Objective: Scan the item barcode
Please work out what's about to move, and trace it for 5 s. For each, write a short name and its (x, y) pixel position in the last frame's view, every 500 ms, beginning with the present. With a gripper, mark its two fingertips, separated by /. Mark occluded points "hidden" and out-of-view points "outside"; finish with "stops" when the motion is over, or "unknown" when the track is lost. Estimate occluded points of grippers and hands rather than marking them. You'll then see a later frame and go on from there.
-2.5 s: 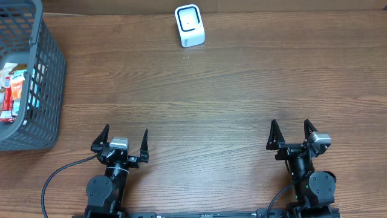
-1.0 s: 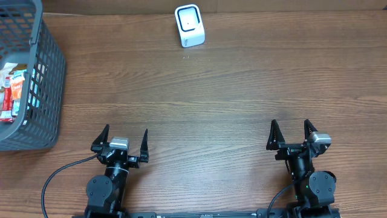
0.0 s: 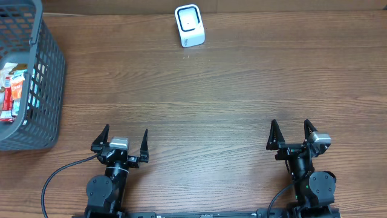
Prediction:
robot's left gripper: (110, 126)/(143, 131) (110, 126)/(143, 131) (110, 126)/(143, 131) (110, 126)/(143, 131) (110, 126)/(143, 131) (110, 126)/(143, 131) (105, 117)/(143, 127) (37, 150)/(102, 159) outside outside outside

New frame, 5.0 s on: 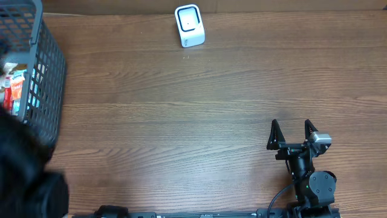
teal and orange tissue pack: (23, 93) hidden (23, 93) (23, 93) (23, 93) (23, 93) (23, 93) (23, 93) (23, 93) (23, 91) (6, 72)
robot's left gripper: outside outside outside outside/(1, 66) outside outside/(22, 77) (6, 90)/(36, 78) (12, 95)/(41, 83) (22, 101)/(48, 91) (28, 99)/(43, 93) (3, 79)/(19, 71)

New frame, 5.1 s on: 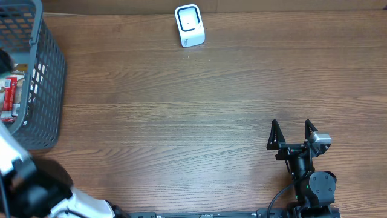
teal and orange tissue pack: (2, 68) hidden hidden hidden (234, 113) (250, 123) stops
robot's left gripper: outside/(5, 60) outside/(9, 37) (70, 63)/(91, 57) (170, 85)/(190, 86) (229, 115)/(247, 116) (241, 128)/(256, 129) (241, 129)/(256, 129) (238, 129)/(263, 129) (235, 117)/(267, 119) (215, 75)/(250, 73) (178, 62)/(213, 62)

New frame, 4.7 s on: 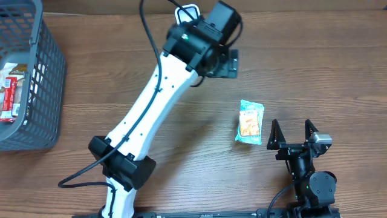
robot's left gripper: (195, 67)/(230, 67) (170, 58)/(204, 57) (79, 19)/(123, 9) (9, 25)/(58, 12) outside/(11, 24) outside/(1, 45) outside/(1, 74) (4, 101)/(33, 90) (2, 98)/(31, 89) (9, 101)/(37, 96) (23, 97)/(24, 97)

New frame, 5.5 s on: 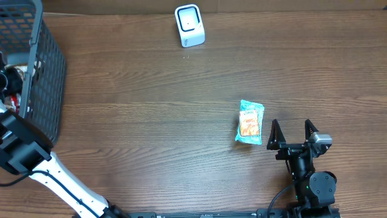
red stick packet: (10, 94) (1, 68) (52, 62) (143, 96) (176, 126) (175, 131) stops
cream and brown snack pouch: (15, 87) (1, 64) (57, 44) (148, 88) (178, 118) (173, 119) stops
robot's left gripper: (19, 88)/(20, 88) outside (68, 46)/(68, 46) (152, 86)/(152, 86) (180, 117)/(180, 117) (172, 120)/(179, 118) (159, 124)/(182, 120) (197, 96)/(228, 93) (228, 116)/(245, 115) (238, 121)/(242, 121) (220, 119)/(222, 119)

